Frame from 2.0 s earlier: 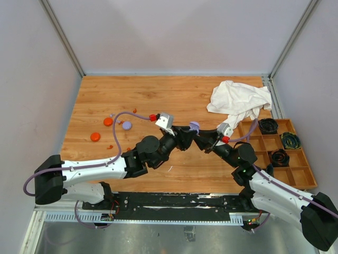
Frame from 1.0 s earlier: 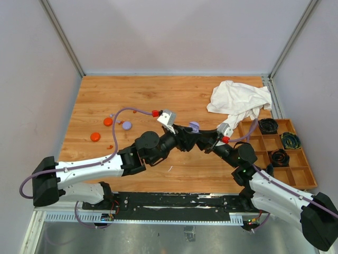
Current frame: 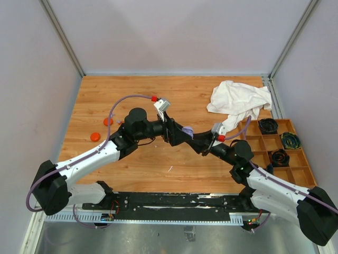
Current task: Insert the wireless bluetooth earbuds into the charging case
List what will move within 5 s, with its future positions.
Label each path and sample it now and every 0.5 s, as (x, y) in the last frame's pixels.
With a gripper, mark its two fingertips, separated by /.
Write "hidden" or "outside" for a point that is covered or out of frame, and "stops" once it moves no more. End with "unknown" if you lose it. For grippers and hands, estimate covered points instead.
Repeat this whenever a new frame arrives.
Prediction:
purple charging case: (187, 132) (185, 133) (181, 137) (179, 139) (179, 139) (178, 141) (178, 141) (185, 134) (197, 137) (201, 137) (201, 137)
robot's left gripper: (184, 128)/(191, 137) (185, 128)/(189, 136) (181, 127)/(184, 136) (177, 129)/(182, 136) (179, 135)/(181, 142) (177, 135)/(179, 142) (174, 132)/(176, 140) (147, 122)/(162, 123) (119, 122)/(137, 120) (110, 125)/(128, 120) (106, 126)/(124, 120)
robot's right gripper: (185, 139)/(187, 135) (182, 139)/(184, 135) (178, 143)/(179, 139) (177, 145)/(178, 141) (177, 145)/(178, 141) (175, 147)/(176, 142) (176, 146)/(176, 142) (184, 139)/(186, 137) (196, 141)/(199, 141) (200, 140)/(204, 141) (202, 138)/(212, 139)

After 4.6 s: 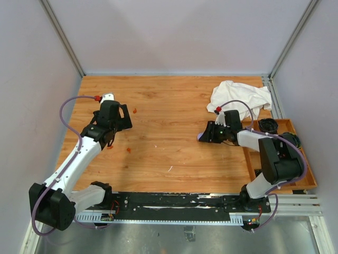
orange charging case: hidden hidden (95, 137) (95, 137) (98, 137) (106, 135) (115, 133) (136, 138) (157, 147) (172, 153) hidden
robot's left gripper: (109, 125)/(127, 120) (105, 126)/(122, 121) (89, 136)/(105, 127) (86, 139)/(99, 129) (90, 138)/(99, 131) (92, 137)/(99, 132) (103, 133)/(111, 128) (144, 135)/(153, 136) (166, 144)/(173, 149) (169, 143)/(180, 153) (168, 148)/(179, 155)
robot's right gripper: (200, 140)/(205, 140) (202, 138)/(213, 138) (196, 139)/(210, 135) (195, 140)/(210, 134) (196, 139)/(211, 134) (196, 140)/(211, 134) (196, 140)/(210, 135) (195, 142)/(209, 136) (198, 147)/(213, 142) (200, 147)/(215, 142) (200, 149)/(215, 144)

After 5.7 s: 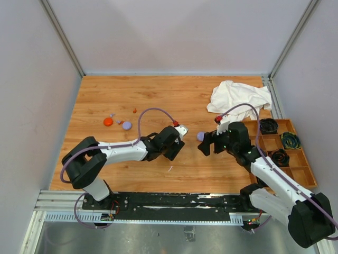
orange charging case: hidden hidden hidden hidden hidden hidden (186, 136) (188, 129) stops
robot's left gripper: (169, 147)/(177, 153) (175, 140)/(181, 149) (184, 140)/(186, 150) (186, 141)/(187, 152) (185, 141)/(187, 152) (180, 137)/(186, 154) (172, 130)/(183, 144) (175, 126)/(184, 137) (179, 126)/(184, 132) (182, 125)/(184, 130) (183, 127)/(184, 129)
robot's right gripper: (198, 146)/(212, 141) (195, 141)/(207, 136) (189, 143)/(196, 139) (183, 147)/(187, 144) (184, 146)/(186, 145) (185, 141)/(187, 139) (188, 136)/(190, 134) (191, 131)/(192, 129) (191, 128)/(192, 125) (189, 129)/(190, 126) (190, 130)/(190, 127)

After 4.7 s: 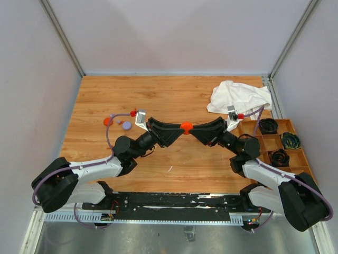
orange charging case: (186, 128) (186, 129) (185, 130) (184, 135) (185, 140) (185, 141) (185, 142) (185, 142) (186, 140) stops
robot's left gripper: (182, 126)/(184, 129) (182, 127)/(184, 130) (181, 127)/(183, 130) (181, 131)/(182, 135) (183, 136)/(184, 140) (183, 138)/(184, 142) (184, 137)/(185, 143) (179, 132)/(184, 148) (177, 127)/(185, 142) (175, 125)/(185, 139) (172, 120)/(183, 132)
robot's right gripper: (190, 129)/(190, 127) (189, 131)/(189, 128) (186, 139)/(186, 130) (188, 145)/(190, 132) (185, 148)/(186, 136) (184, 149)/(184, 140) (184, 147)/(184, 142) stops

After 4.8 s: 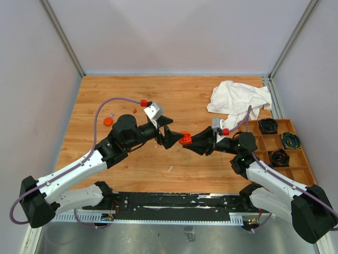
orange charging case: (185, 138) (185, 138) (186, 136) (188, 135) (189, 135) (188, 135) (188, 136) (188, 136) (189, 136) (189, 136) (191, 134)
orange earbud: hidden hidden (129, 150) (129, 150) hidden hidden hidden hidden hidden hidden (176, 124)
robot's left gripper: (173, 121)/(184, 134) (170, 118)/(182, 130) (146, 121)/(163, 123) (127, 137)/(143, 133) (122, 150)/(136, 145) (126, 151)/(132, 149) (126, 150)/(131, 149) (130, 148)/(133, 147) (141, 136)/(143, 135) (162, 130)/(164, 130) (174, 126)/(176, 127)
robot's right gripper: (183, 145)/(184, 140) (183, 144)/(184, 139) (185, 142)/(186, 138) (186, 141)/(188, 138) (186, 141)/(188, 138) (186, 141)/(188, 138) (186, 142)/(188, 138) (186, 143)/(188, 139) (186, 142)/(188, 138) (187, 141)/(189, 138) (188, 139)/(190, 136)

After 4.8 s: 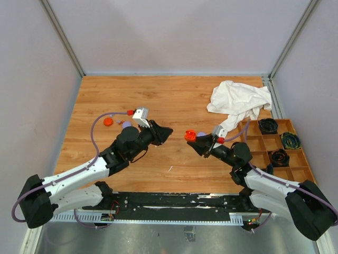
orange charging case: (190, 135) (192, 132) stops
orange earbud: hidden (178, 124) (188, 126) (191, 127) (192, 128) (192, 128) (193, 128) stops
robot's left gripper: (170, 128)/(172, 129) (177, 122)/(178, 123) (186, 125)/(188, 126) (191, 127)/(193, 128) (192, 128)/(194, 129) (192, 127)/(194, 128) (192, 128)/(194, 129) (191, 129)/(195, 131) (190, 130)/(195, 132) (189, 130)/(195, 133) (190, 133)/(195, 135)

